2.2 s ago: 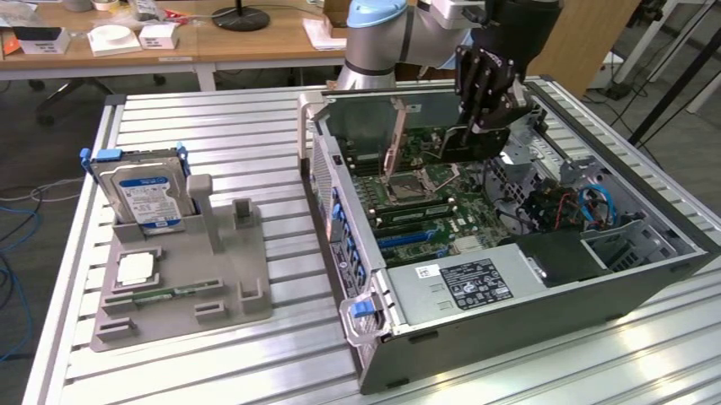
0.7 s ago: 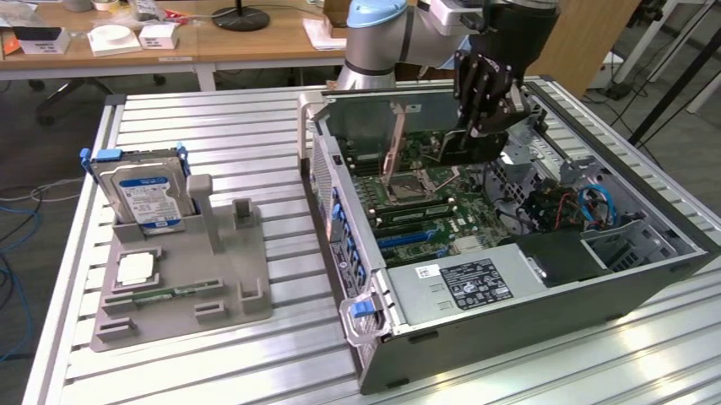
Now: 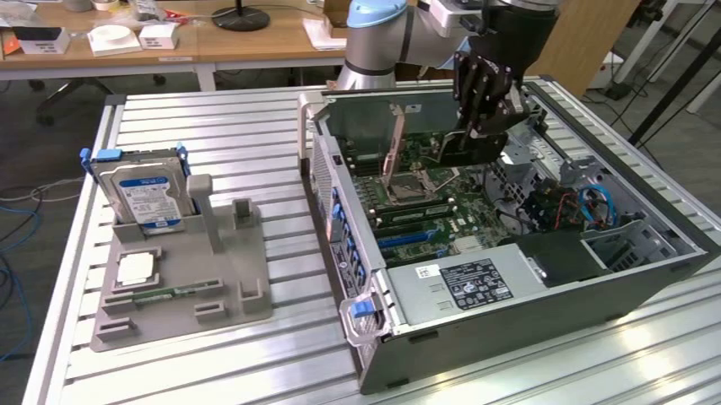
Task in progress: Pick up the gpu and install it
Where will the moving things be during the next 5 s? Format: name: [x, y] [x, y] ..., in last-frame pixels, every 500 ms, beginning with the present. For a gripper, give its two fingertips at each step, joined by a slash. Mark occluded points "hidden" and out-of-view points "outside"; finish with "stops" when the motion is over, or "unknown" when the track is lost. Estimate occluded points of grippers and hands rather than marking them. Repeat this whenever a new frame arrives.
gripper: [461, 139]/[466, 147] [460, 140]/[466, 148] [460, 140]/[465, 149] [460, 141]/[465, 150] [459, 143]/[465, 151] [459, 144]/[464, 153] [458, 146]/[463, 155] [456, 148]/[462, 156] stops

